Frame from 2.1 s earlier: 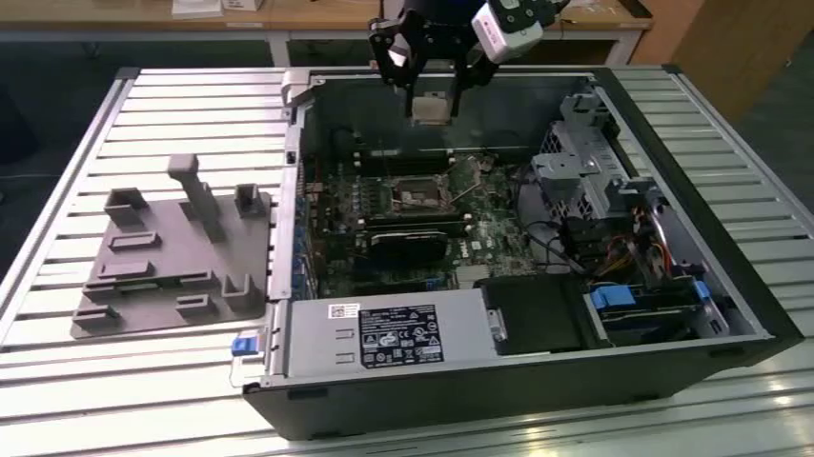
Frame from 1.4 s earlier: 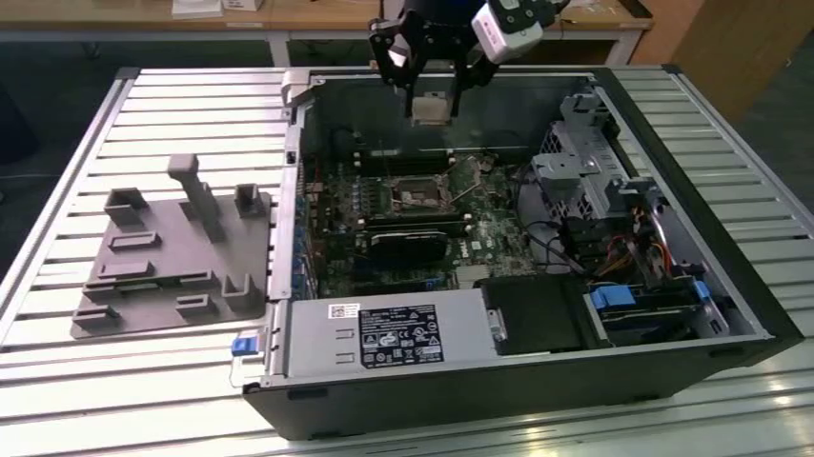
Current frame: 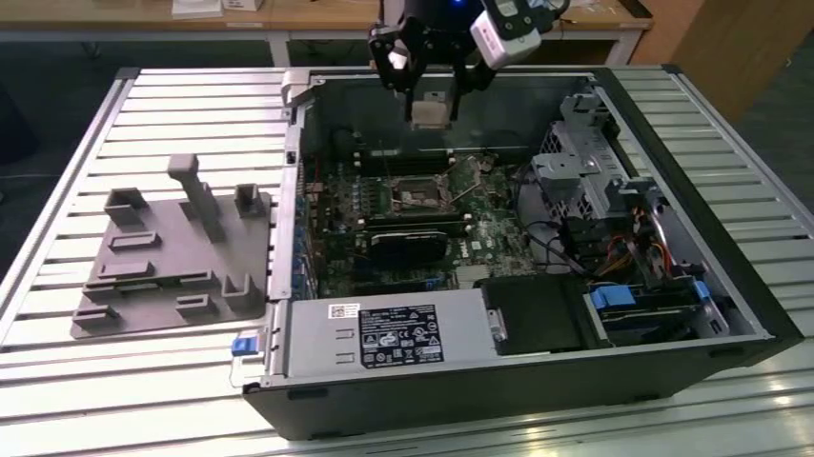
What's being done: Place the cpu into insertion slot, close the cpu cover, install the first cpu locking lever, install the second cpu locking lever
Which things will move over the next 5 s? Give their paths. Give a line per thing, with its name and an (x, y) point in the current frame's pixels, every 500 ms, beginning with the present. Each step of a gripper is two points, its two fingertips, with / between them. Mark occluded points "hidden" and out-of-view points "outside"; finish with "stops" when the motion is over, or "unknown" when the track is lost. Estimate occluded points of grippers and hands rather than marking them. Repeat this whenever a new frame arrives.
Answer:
square silver CPU: (430, 116) (430, 116) (430, 117) (430, 118) (430, 119) (430, 121) (430, 123) (430, 125) (430, 129) (430, 133) (429, 136)
gripper: (447, 126)/(411, 126) (447, 127)/(410, 127) (447, 128)/(410, 128) (447, 129)/(410, 129) (446, 130)/(410, 130) (447, 131)/(411, 131) (447, 133)/(411, 133) (447, 135)/(411, 136) (446, 137)/(411, 138) (446, 141)/(411, 142) (446, 145)/(411, 146)

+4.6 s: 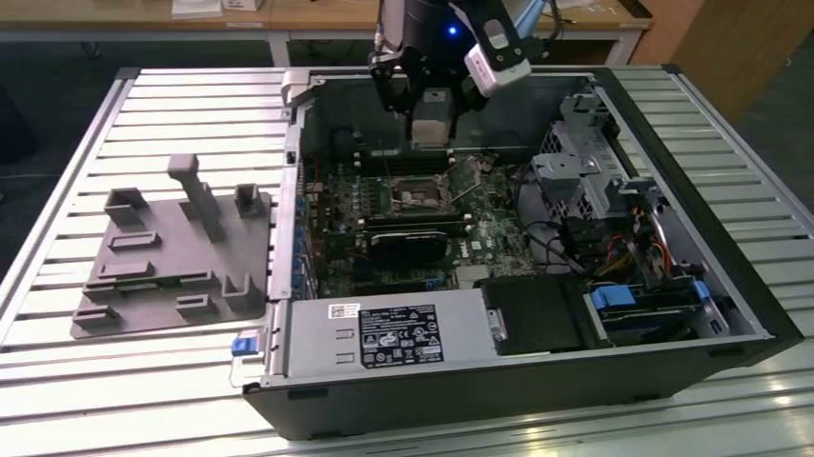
square silver CPU: (430, 133) (429, 137) (429, 140) (428, 144) (427, 147) (427, 151) (426, 155) (426, 159) stops
gripper: (446, 142)/(411, 143) (445, 146)/(411, 147) (445, 150)/(410, 151) (444, 153)/(410, 154) (444, 155)/(410, 156) (443, 158)/(409, 159) (442, 163)/(409, 164) (441, 167)/(408, 168) stops

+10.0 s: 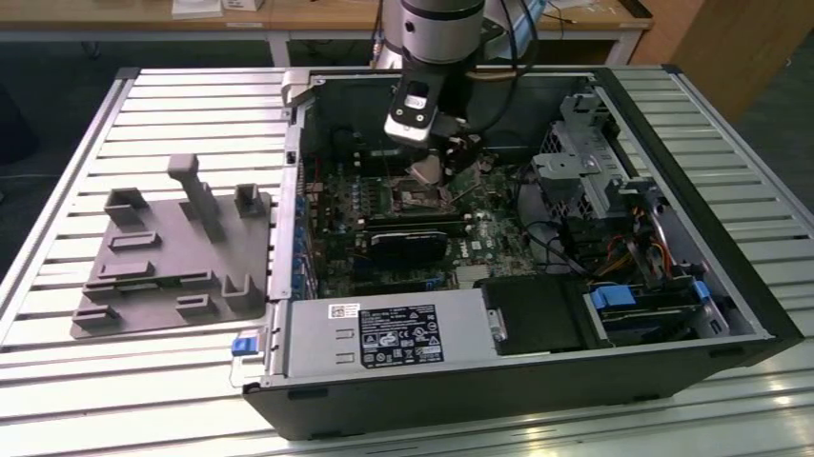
gripper: (444, 188)/(423, 169) (444, 190)/(424, 170) (443, 192)/(426, 171) (441, 195)/(427, 173) (440, 197)/(429, 174) (439, 199)/(430, 175) (438, 201)/(432, 177) (435, 202)/(431, 178) stops

